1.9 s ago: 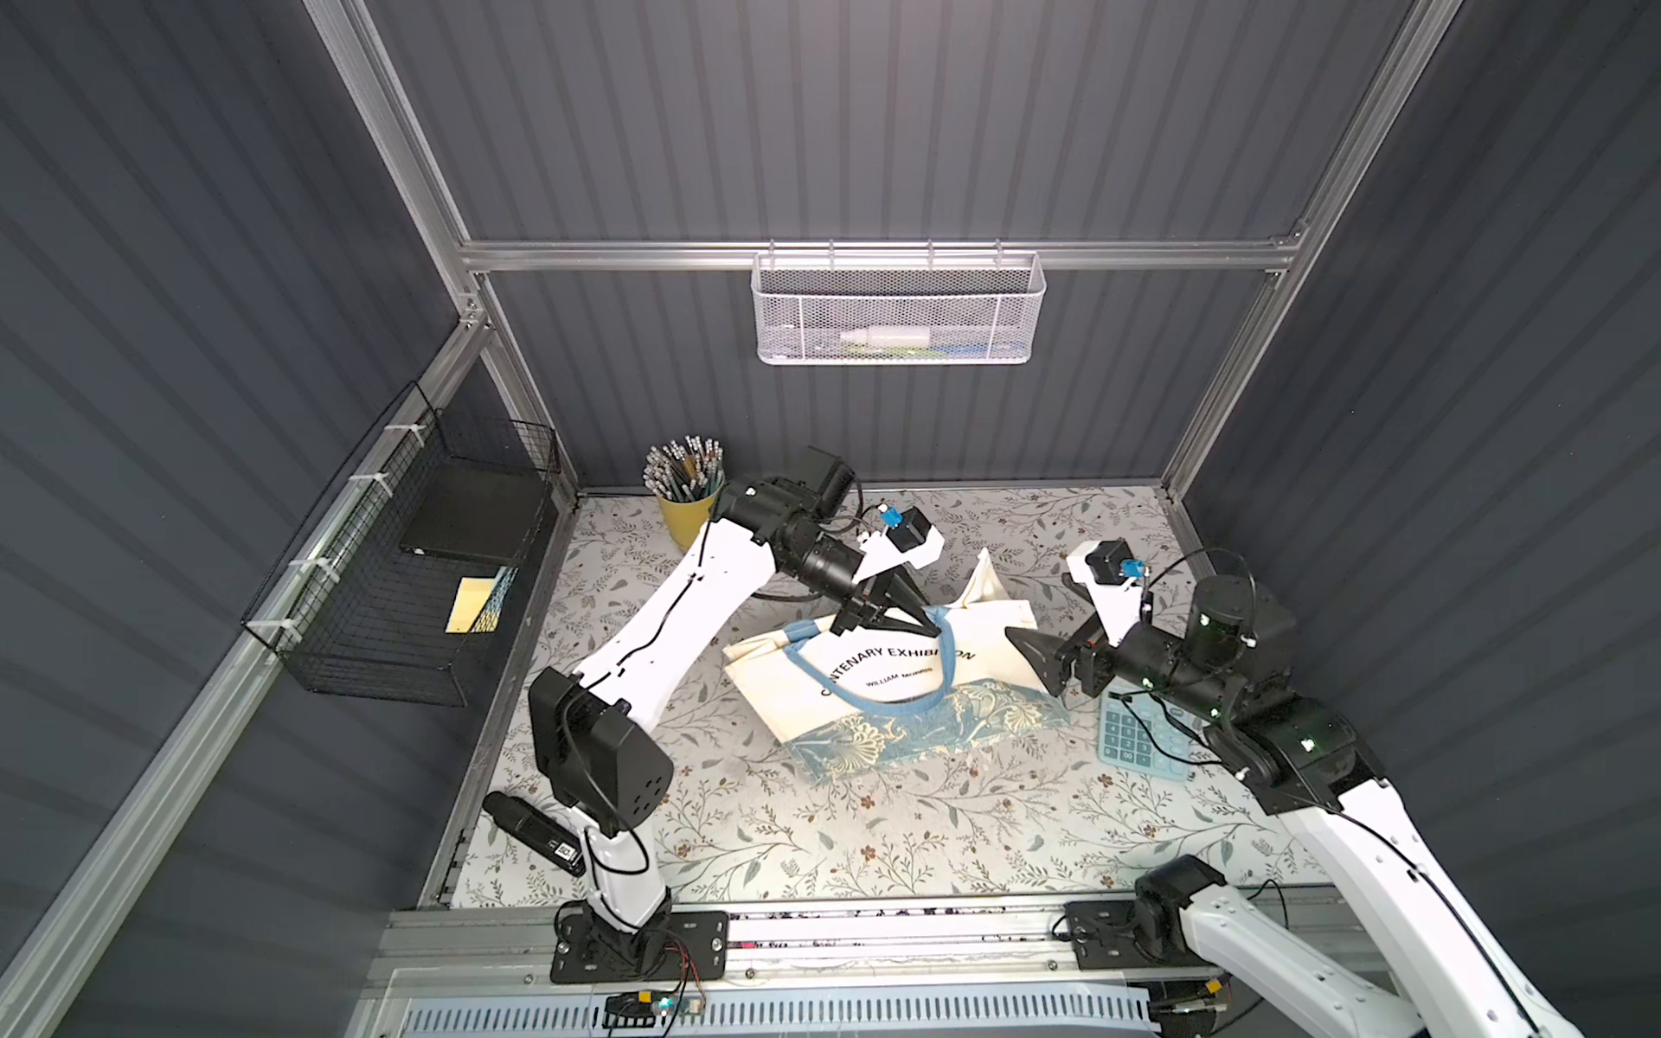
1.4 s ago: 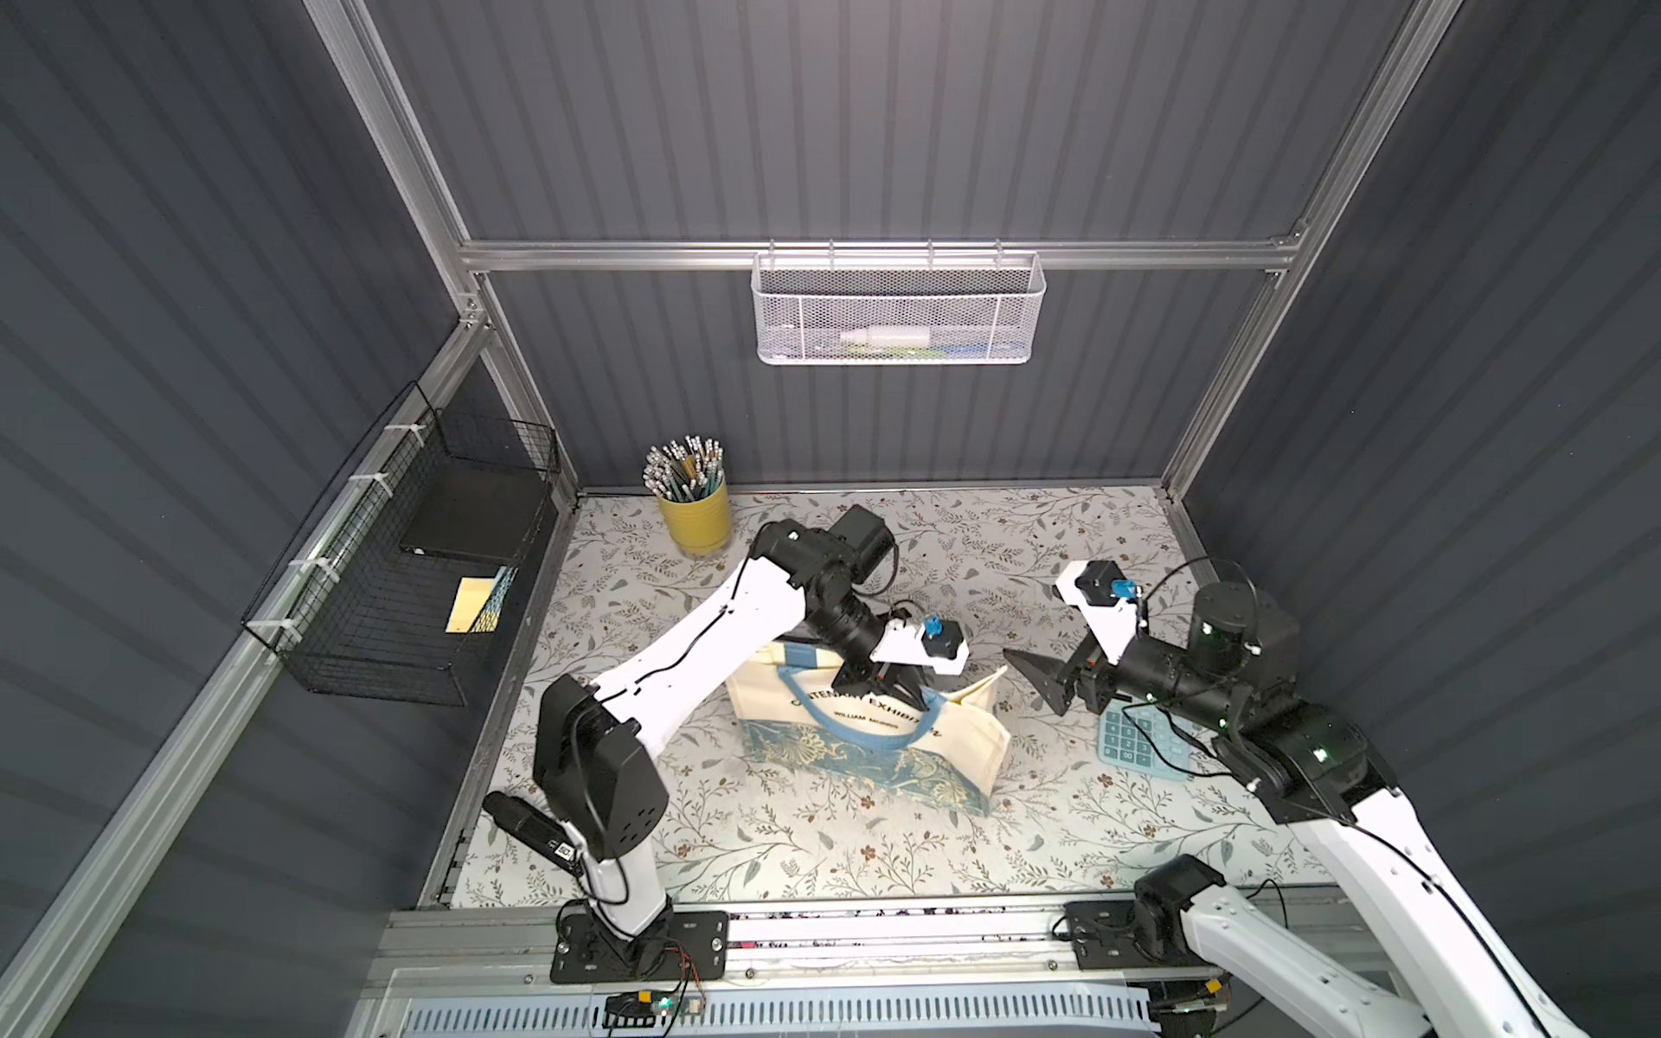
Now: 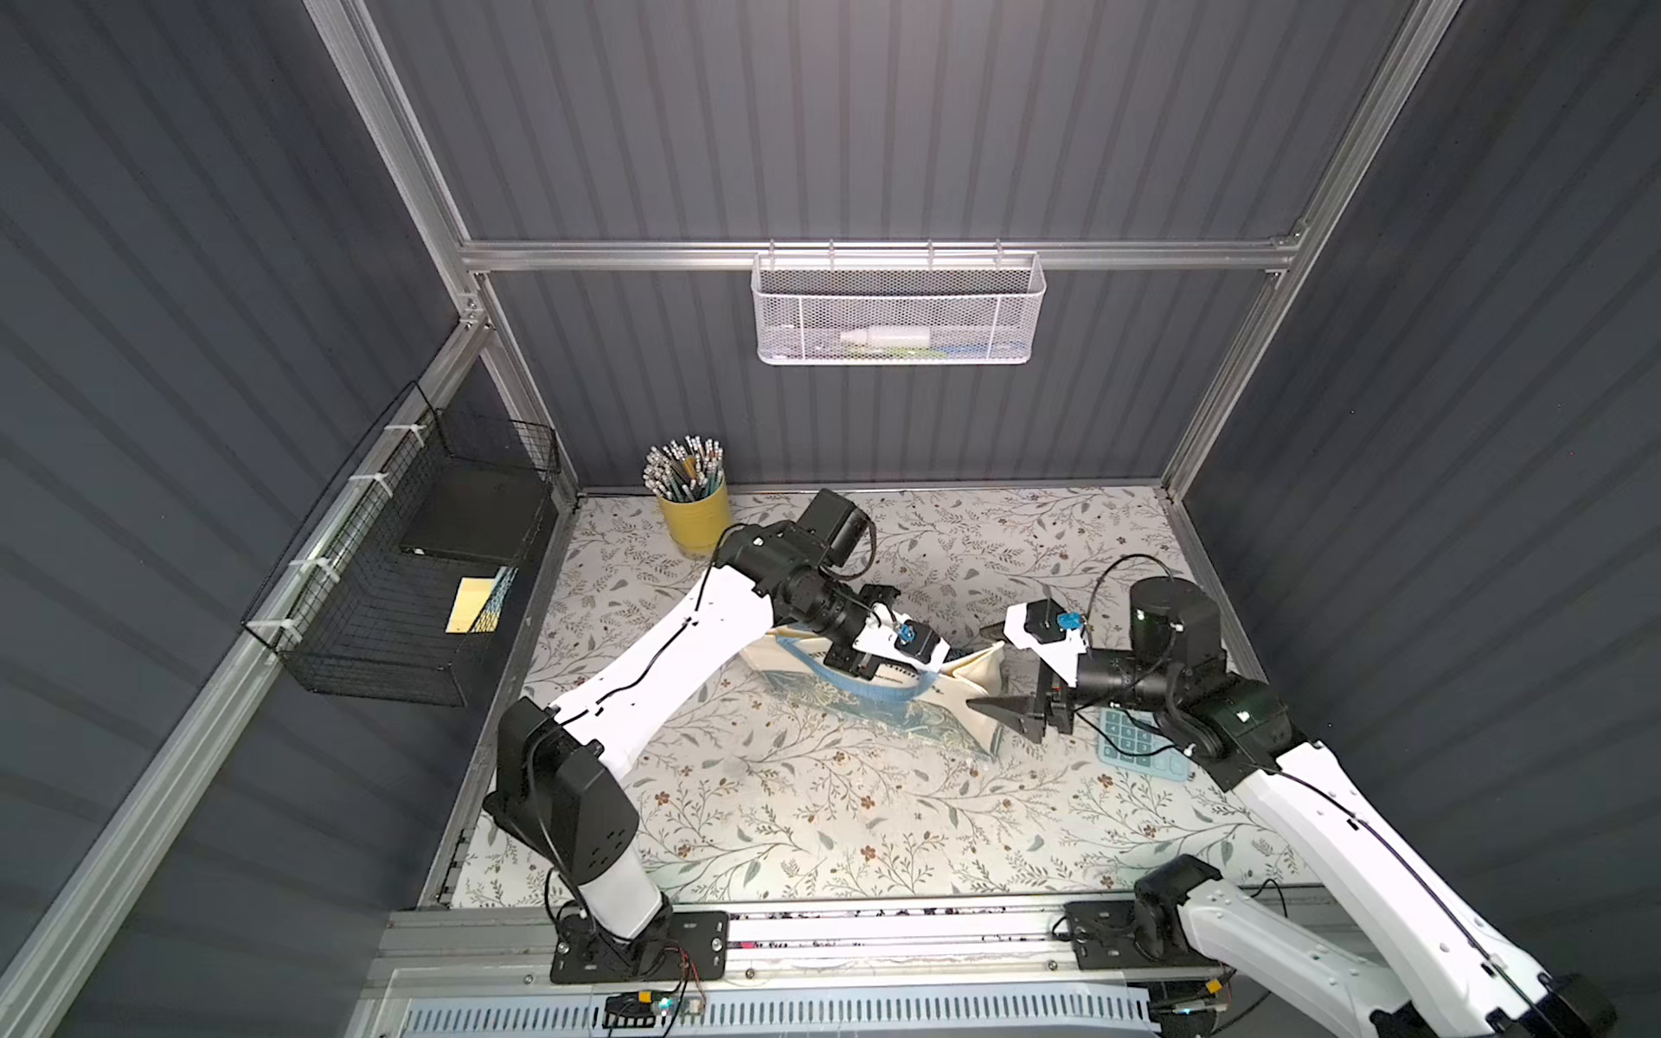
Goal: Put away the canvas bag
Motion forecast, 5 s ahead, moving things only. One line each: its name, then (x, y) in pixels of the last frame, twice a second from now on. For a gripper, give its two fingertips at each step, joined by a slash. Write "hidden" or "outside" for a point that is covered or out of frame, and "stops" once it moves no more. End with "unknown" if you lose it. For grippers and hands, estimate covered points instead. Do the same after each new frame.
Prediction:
cream and blue canvas tote bag: (882, 685) (900, 679) (904, 661) (905, 643) (900, 607) (894, 592) (888, 579) (879, 580) (876, 578) (880, 557) (877, 534)
robot's left gripper: (925, 668)/(924, 671) (936, 636)/(935, 639) (940, 605)/(939, 608) (928, 585)/(928, 587) (908, 551)/(908, 553) (899, 532)/(899, 534) (890, 526)/(890, 528) (889, 530)/(889, 533) (858, 418)/(882, 439) (759, 419)/(796, 429) (764, 448)/(800, 458)
robot's right gripper: (969, 701)/(980, 636) (968, 695)/(979, 654) (969, 646)/(970, 645) (961, 670)/(976, 646) (970, 665)/(971, 662) (972, 681)/(975, 677) (955, 671)/(968, 652) (962, 650)/(964, 647) (944, 631)/(946, 629) (921, 564)/(922, 565) (924, 499)/(924, 503)

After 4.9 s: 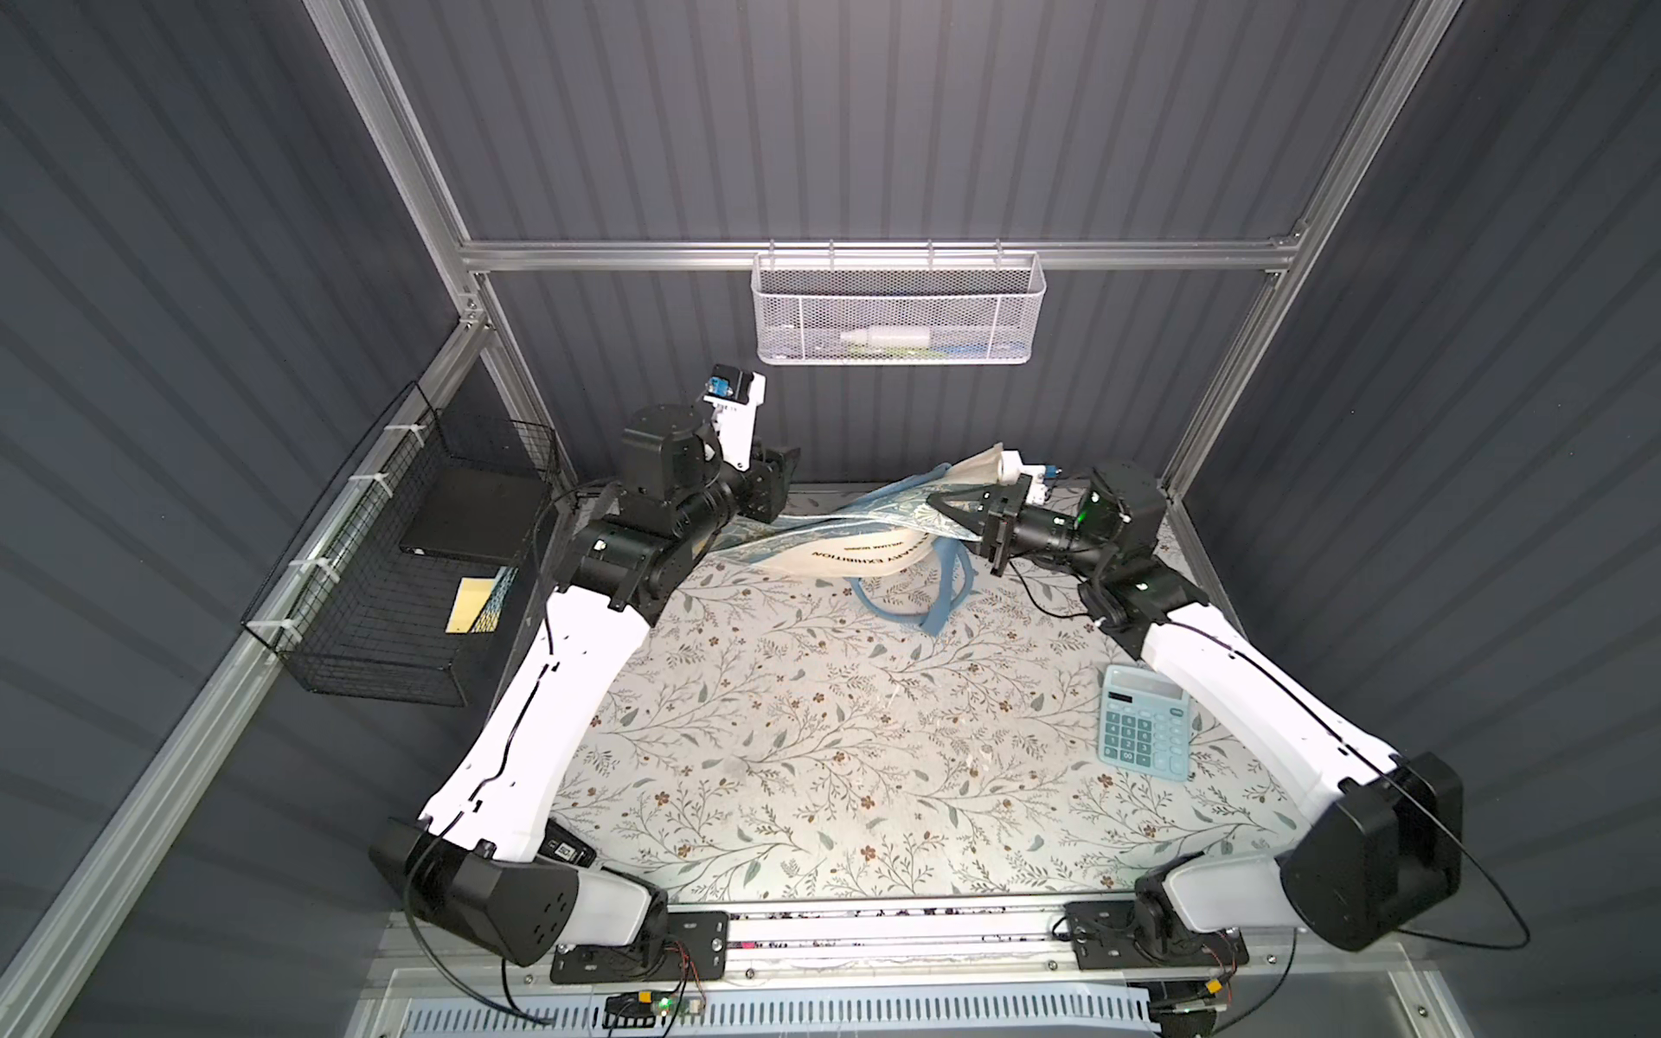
cream and blue canvas tote bag: (877, 535) (877, 532) (884, 577) (911, 435) (880, 674) (884, 698) (894, 708) stops
robot's left gripper: (764, 444)/(799, 454) (767, 454)/(803, 464) (775, 456)/(809, 467) (781, 459)/(815, 470) (783, 472)/(816, 483) (818, 534)/(847, 548) (817, 593)/(845, 607) (834, 654)/(841, 657) (824, 699)/(825, 700) (827, 724)/(828, 724) (833, 716)/(834, 717)
robot's right gripper: (927, 501)/(927, 504) (931, 512)/(931, 516) (946, 524)/(946, 528) (942, 434)/(941, 437) (953, 697)/(954, 700) (965, 727)/(982, 757) (1025, 700)/(1050, 732) (979, 719)/(999, 749) (938, 696)/(956, 723) (921, 706)/(926, 713) (918, 655)/(918, 655)

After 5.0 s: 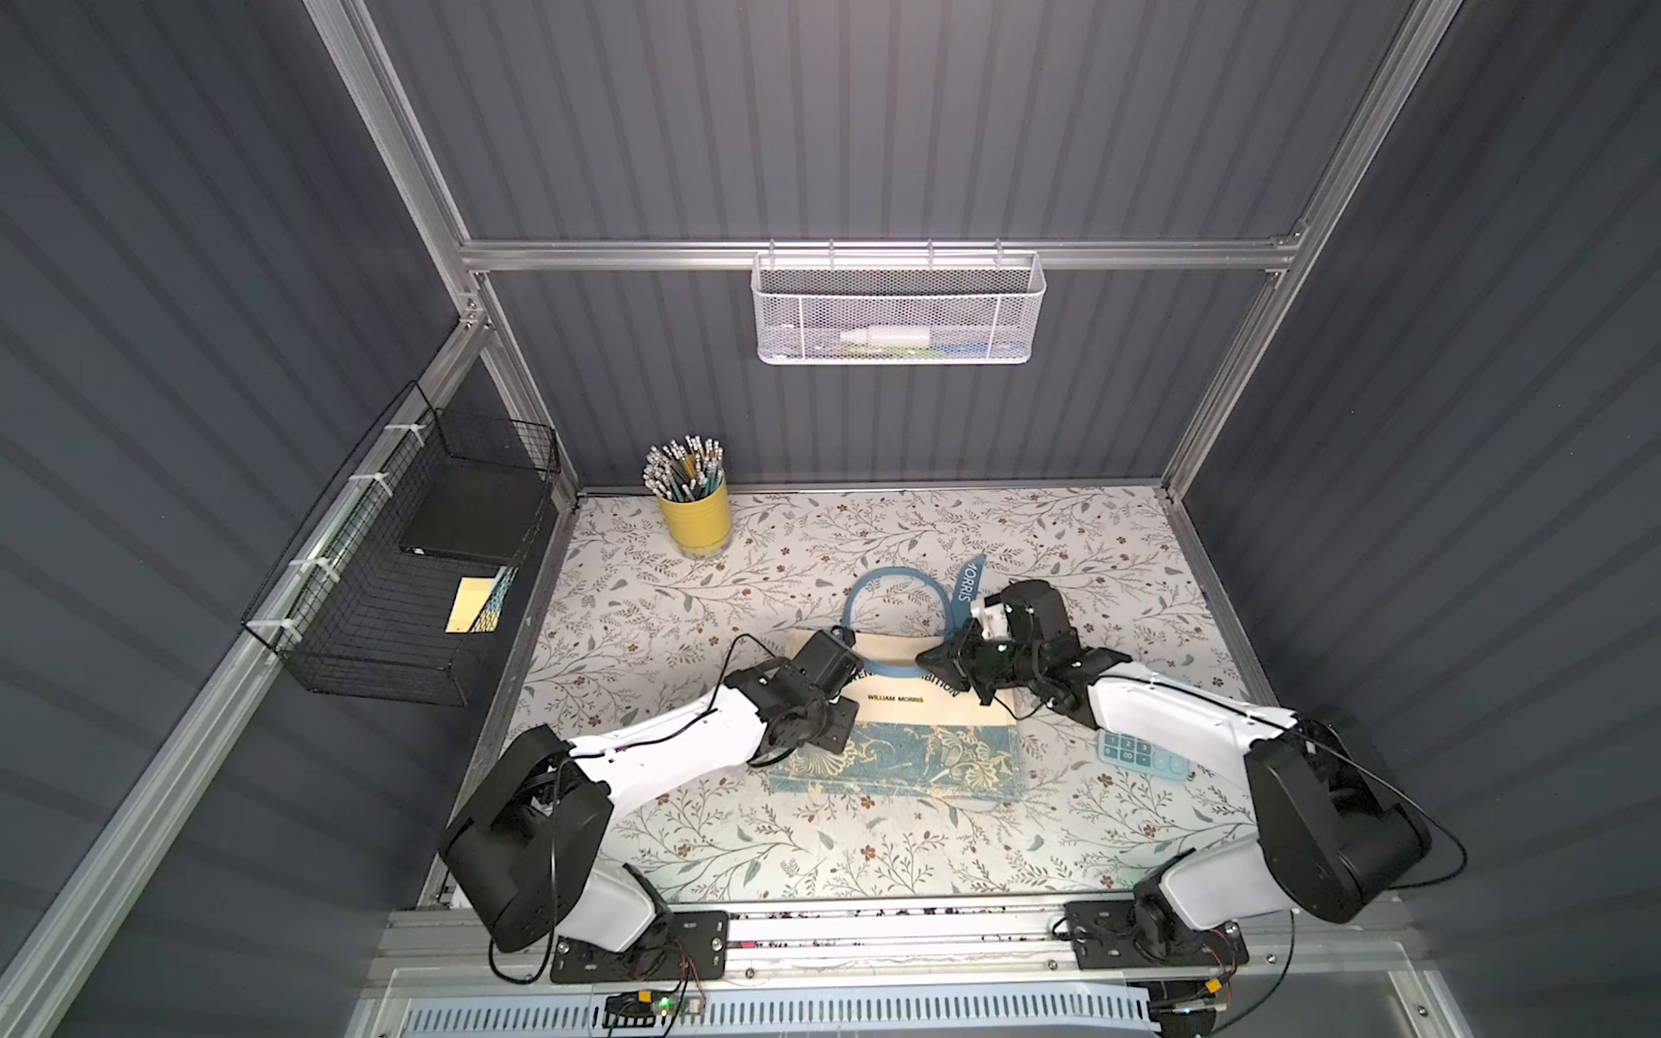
robot's left gripper: (833, 717)/(834, 718) (843, 708)/(844, 708) (855, 714)/(856, 714) (854, 723)/(855, 723) (846, 724)/(846, 723) (871, 698)/(872, 697) (898, 649)/(899, 648) (846, 689)/(846, 688) (854, 704)/(855, 703) (890, 691)/(890, 691) (928, 682)/(928, 681)
robot's right gripper: (918, 660)/(918, 661) (927, 611)/(927, 612) (960, 703)/(960, 703) (964, 749)/(965, 749) stops

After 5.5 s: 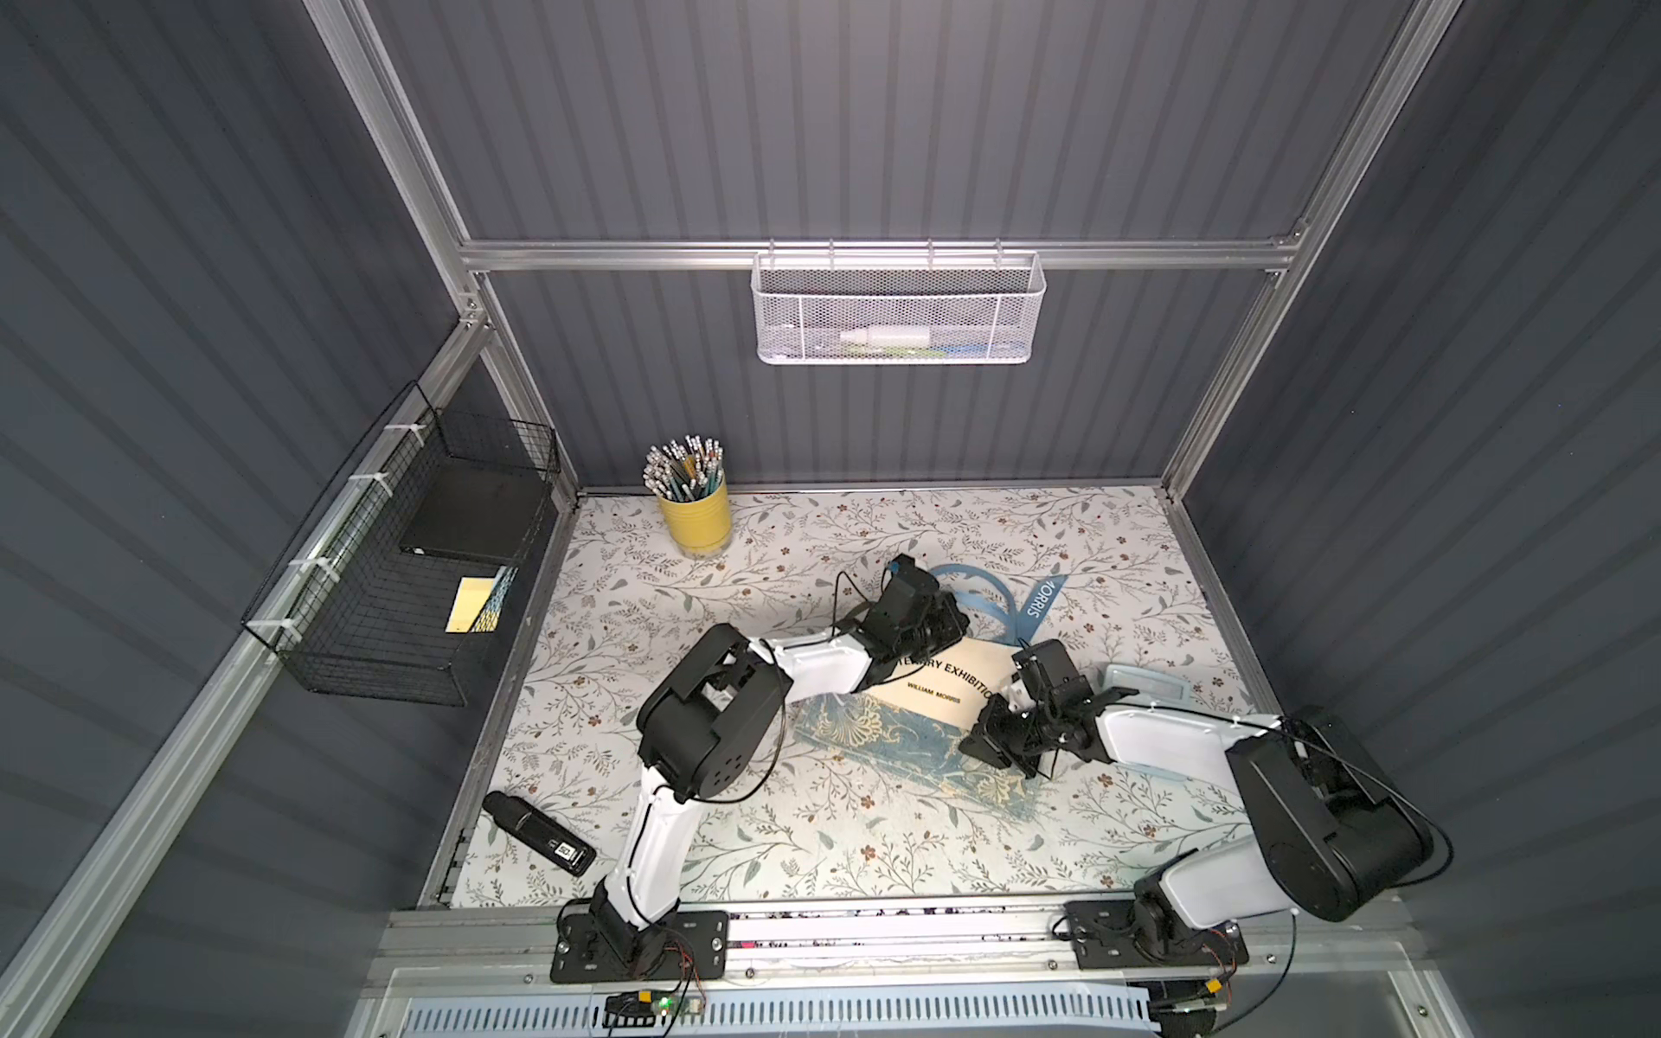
robot's left gripper: (964, 619)/(965, 618) (947, 584)/(948, 584) (909, 597)/(909, 597) (939, 658)/(940, 659) (894, 675)/(894, 675) (868, 695)/(868, 696) (866, 693)/(866, 693) (863, 668)/(864, 668) (866, 649)/(867, 649) (871, 633)/(872, 634) (873, 581)/(890, 589)
robot's right gripper: (962, 749)/(963, 749) (962, 749)/(962, 749) (964, 745)/(965, 745) (982, 728)/(982, 729) (994, 705)/(994, 705) (968, 663)/(968, 664) (963, 658)/(964, 658) (965, 669)/(966, 670) (955, 691)/(956, 691) (936, 709)/(937, 709) (961, 602)/(961, 602)

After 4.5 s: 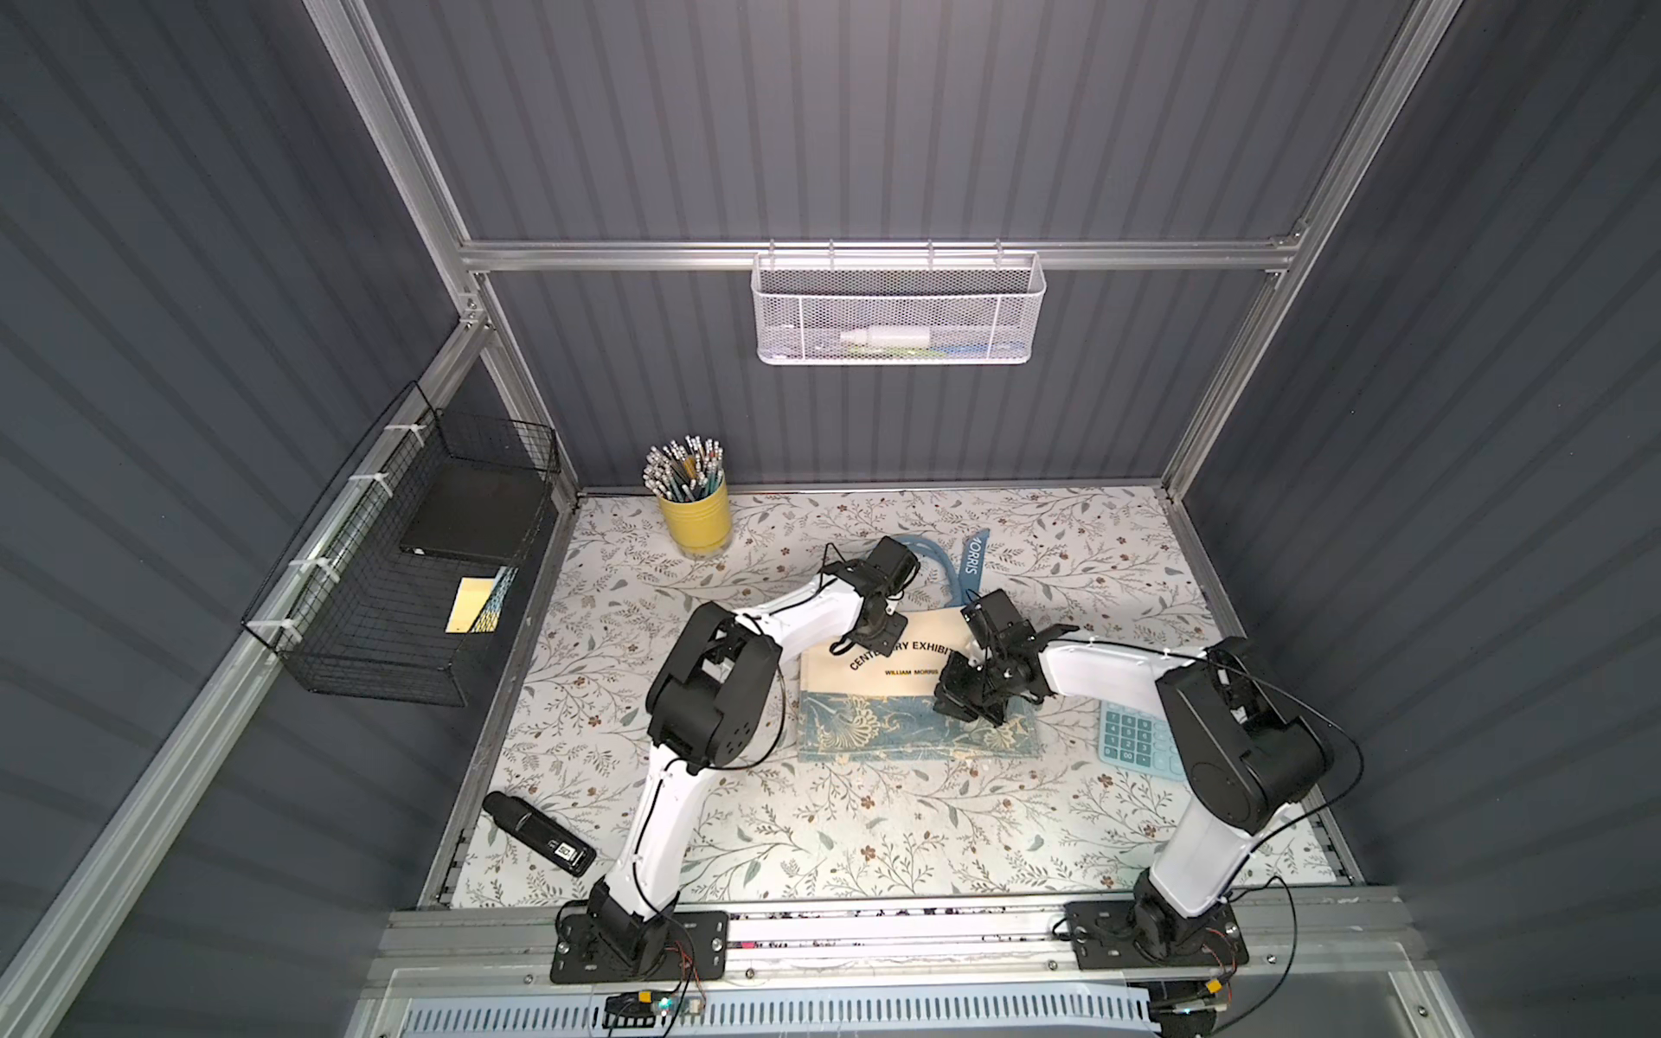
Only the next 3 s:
robot's left gripper: (871, 633)/(872, 634) (872, 568)/(894, 578) (721, 535)/(784, 533) (640, 602)/(706, 595) (631, 632)/(695, 623) (664, 649)/(723, 651) (664, 638)/(723, 639)
robot's right gripper: (936, 709)/(937, 709) (968, 587)/(969, 588) (1100, 524)/(1167, 548) (1133, 610)/(1202, 635) (1120, 628)/(1182, 652) (1096, 608)/(1157, 620) (1087, 611)/(1148, 622)

